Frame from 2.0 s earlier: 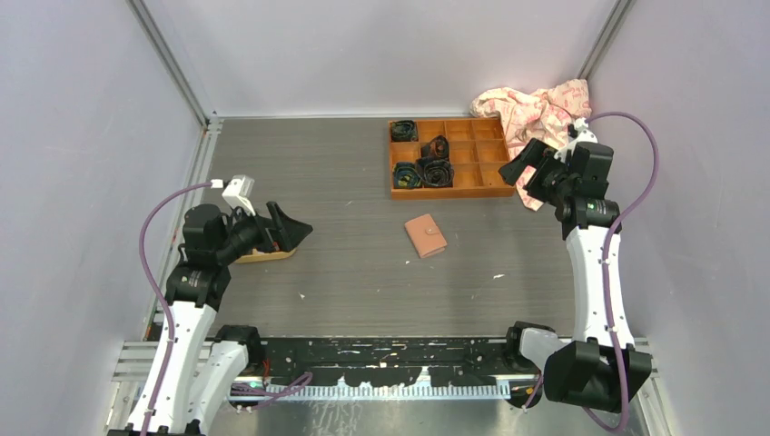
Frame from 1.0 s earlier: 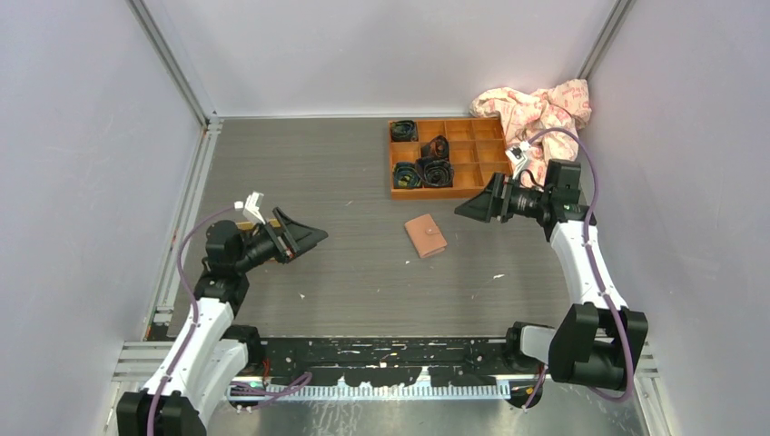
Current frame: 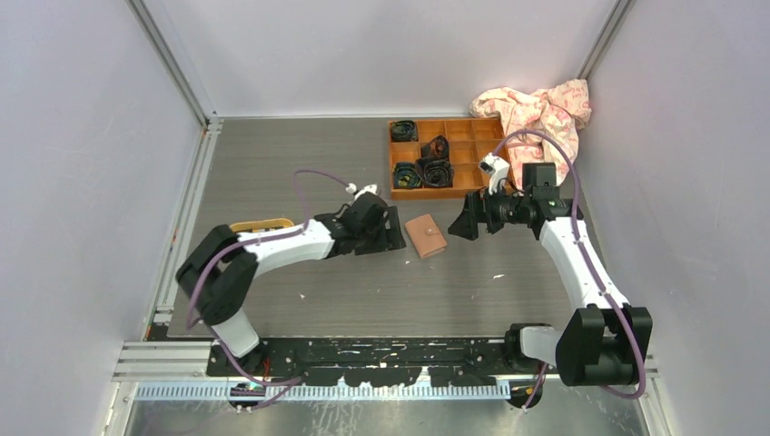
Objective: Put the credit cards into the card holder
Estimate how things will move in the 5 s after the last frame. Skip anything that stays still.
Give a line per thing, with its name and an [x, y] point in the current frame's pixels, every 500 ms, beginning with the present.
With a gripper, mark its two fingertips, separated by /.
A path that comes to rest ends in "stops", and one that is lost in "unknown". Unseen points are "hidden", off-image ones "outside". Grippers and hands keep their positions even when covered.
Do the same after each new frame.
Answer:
brown leather card holder: [425, 235] [426, 235] [427, 235] [423, 243] [416, 258] [410, 272] [408, 276] [409, 277] [406, 277] stops
robot's left gripper: [378, 248]/[405, 244] [398, 243]/[418, 231] [410, 236]/[420, 228] [413, 234]/[414, 234] [396, 266]/[398, 266] [393, 270]/[394, 269] [395, 272]/[396, 272] [394, 273]/[395, 272] [390, 272]/[391, 272] [375, 271]/[393, 264] [381, 272]/[400, 266]
robot's right gripper: [449, 230]/[470, 219] [442, 235]/[461, 228] [443, 235]/[461, 229] [440, 241]/[456, 232] [421, 264]/[427, 252] [414, 280]/[419, 264] [411, 280]/[416, 263] [412, 273]/[413, 269] [414, 266]/[415, 265] [413, 251]/[413, 250] [407, 247]/[407, 247]

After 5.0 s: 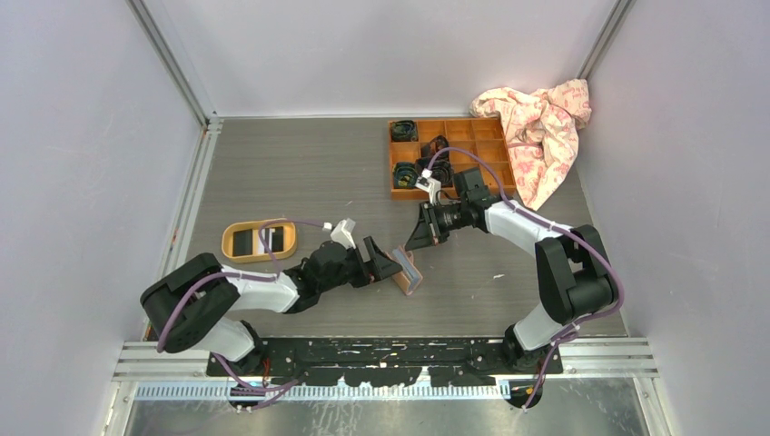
robot's left gripper: [381, 273]/[401, 266] [380, 276]/[395, 270] [377, 276]/[381, 274] [373, 272]/[384, 270] [355, 257]/[370, 257] [378, 259]/[388, 261] [391, 268]/[399, 269] [384, 276]/[394, 277] stops
robot's right gripper: [406, 247]/[407, 247] [407, 247]/[407, 247] [420, 251]/[423, 249] [420, 255]/[429, 242] [416, 268]/[422, 255] [410, 271]/[417, 263] [411, 273]/[418, 267] [410, 271]/[417, 266] stops

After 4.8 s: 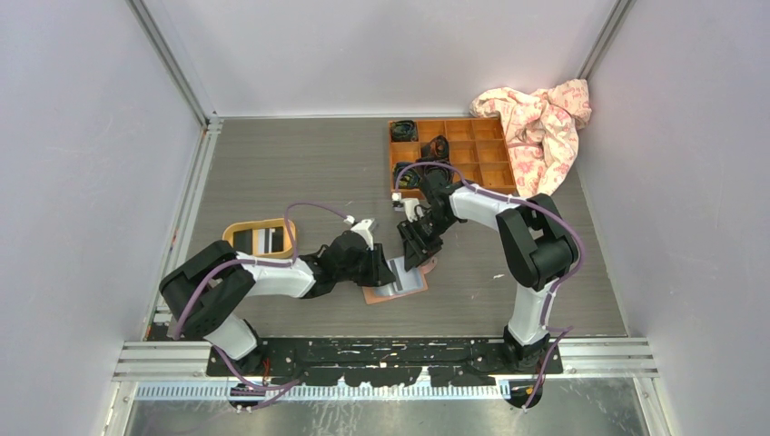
robot's left gripper: [387, 277]/[395, 278] [388, 277]/[396, 278] [385, 279]/[396, 280] [385, 278]/[393, 279] [386, 279]/[390, 279] [388, 278]/[391, 278] [387, 274]/[392, 273] [378, 276]/[385, 275] [370, 278]/[377, 276] [362, 281]/[369, 279] [347, 276]/[358, 274]
robot's right gripper: [406, 269]/[414, 266] [401, 271]/[408, 268] [393, 265]/[399, 265] [401, 265]/[410, 264] [401, 266]/[410, 265] [398, 267]/[404, 267] [392, 267]/[398, 267] [388, 267]/[394, 269] [383, 277]/[388, 277] [391, 279]/[397, 278] [395, 279]/[401, 276]

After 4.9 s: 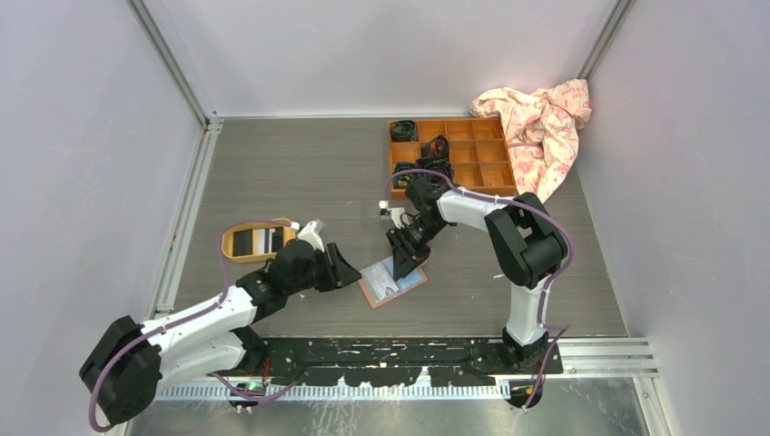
yellow oval tray: [259, 240] [259, 240] [259, 240] [272, 237] [286, 235] [303, 230] [323, 219] stops
black credit card with chip: [277, 240] [277, 240] hidden hidden hidden [318, 222] [336, 210] stops
plain black card: [243, 242] [243, 242] [243, 242] [256, 241] [269, 240] [287, 238] [308, 228] stops
robot's left gripper: [349, 276]/[360, 274] [329, 277]/[344, 274] [294, 248]/[322, 245] [283, 238]/[311, 237] [300, 242]/[318, 241] [338, 216]/[352, 212] [353, 191]/[367, 186] [306, 170]/[328, 167] [269, 221]/[301, 223] [266, 227]/[294, 228] [268, 228]/[293, 229]
robot's right gripper: [395, 279]/[401, 276] [400, 271]/[405, 266] [412, 253]/[416, 247] [413, 252]/[417, 246] [413, 253]/[418, 247] [413, 253]/[418, 246] [414, 252]/[419, 246] [415, 247]/[428, 227] [374, 203]/[386, 180] [329, 215]/[343, 201] [329, 212]/[344, 201]

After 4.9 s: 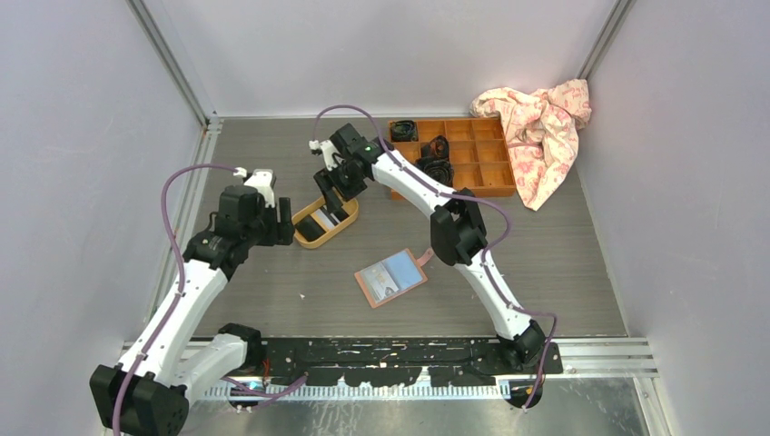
yellow oval tray: [325, 220] [325, 220] [325, 220] [324, 222] [318, 229] [313, 236] [307, 242] [303, 247] stops
black credit card with chip: [337, 212] [337, 212] [337, 212] [335, 214] [325, 223] [318, 230] [312, 237] [305, 243] stops
plain black card: [309, 229] [309, 229] [309, 229] [308, 230] [303, 239] [299, 245] [295, 251] stops
robot's right gripper: [329, 212]/[344, 201] [330, 214]/[345, 204] [326, 217]/[342, 207] [321, 220]/[336, 211] [310, 225]/[325, 221] [303, 226]/[314, 227] [300, 230]/[309, 231] [293, 234]/[304, 234] [298, 249]/[310, 246] stops

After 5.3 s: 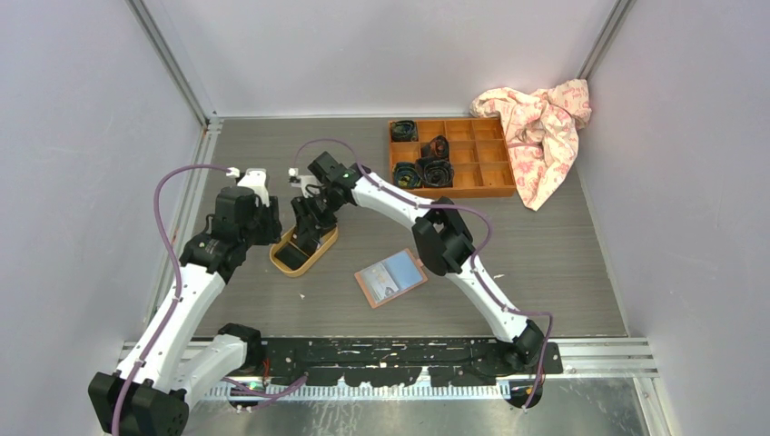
black credit card with chip: [307, 242] [308, 241] [309, 240] [310, 237] [313, 232] [317, 226] [338, 215] [373, 204] [395, 206] [404, 214] [393, 224]
robot's left gripper: [264, 226]/[280, 226] [264, 226]/[280, 226] [264, 226]/[280, 226] [264, 226]/[280, 226] [264, 226]/[280, 226] [265, 224]/[281, 224] [283, 228]/[305, 228] [311, 244]/[320, 240] [353, 268]/[361, 273] [372, 265]/[384, 273] [374, 243]/[385, 250]
robot's right gripper: [298, 247]/[309, 243] [302, 243]/[312, 239] [306, 240]/[315, 237] [312, 236]/[318, 235] [318, 230]/[319, 229] [319, 229]/[319, 229] [342, 220]/[343, 220] [377, 203]/[377, 203] [410, 211]/[410, 211] [409, 218]/[409, 218] [397, 228]/[397, 228]

